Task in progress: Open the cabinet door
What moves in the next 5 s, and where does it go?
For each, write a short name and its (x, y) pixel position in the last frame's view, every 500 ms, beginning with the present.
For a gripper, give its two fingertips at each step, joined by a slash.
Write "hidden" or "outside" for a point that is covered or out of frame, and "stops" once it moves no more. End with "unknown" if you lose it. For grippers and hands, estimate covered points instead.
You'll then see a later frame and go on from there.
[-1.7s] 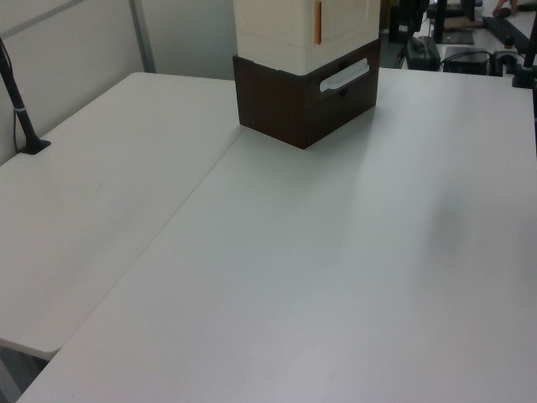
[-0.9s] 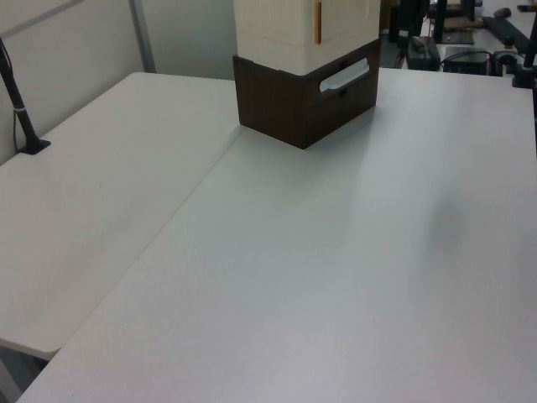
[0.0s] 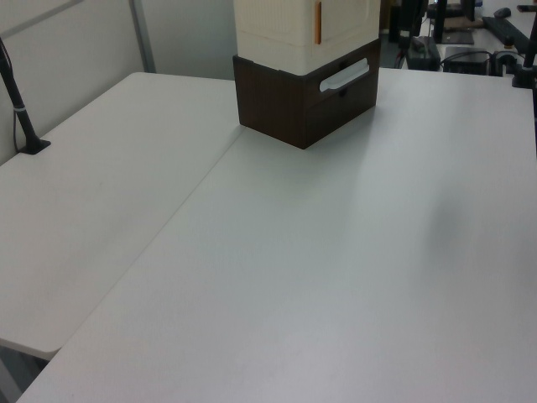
gripper: (415, 35)/(404, 47) (409, 28)/(402, 40) (393, 18)/(387, 26) (365, 5)/(359, 9) (346, 5)/(338, 10) (336, 2)/(326, 8) (334, 2)/(324, 8) outside/(321, 6) (329, 2)/(319, 8) (325, 3)/(318, 6) (322, 5)/(319, 6)

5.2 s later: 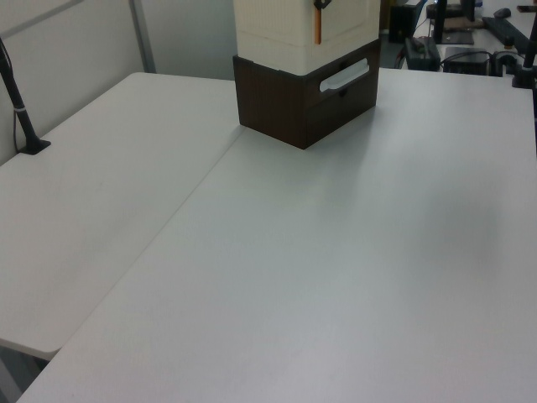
cream cabinet door with orange handle: (341, 18) (345, 19) (353, 21) (368, 22) (383, 22) (393, 21) (400, 21) (403, 20) (411, 18) (420, 15) (425, 12)
gripper: (322, 5)/(319, 6) (331, 8)/(328, 10) (347, 10)/(344, 11) (380, 5)/(371, 9) outside outside outside outside outside outside outside

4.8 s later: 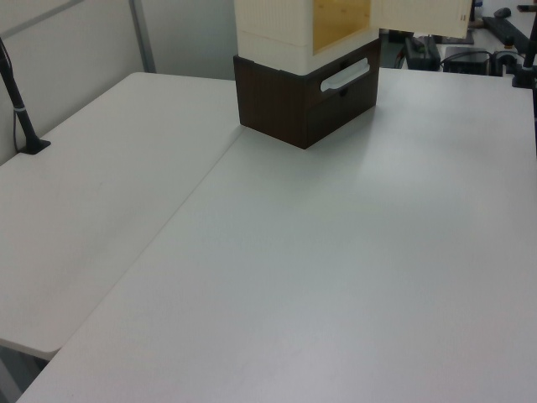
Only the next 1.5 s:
gripper: outside outside (429, 13)/(417, 24) (413, 30)/(402, 42)

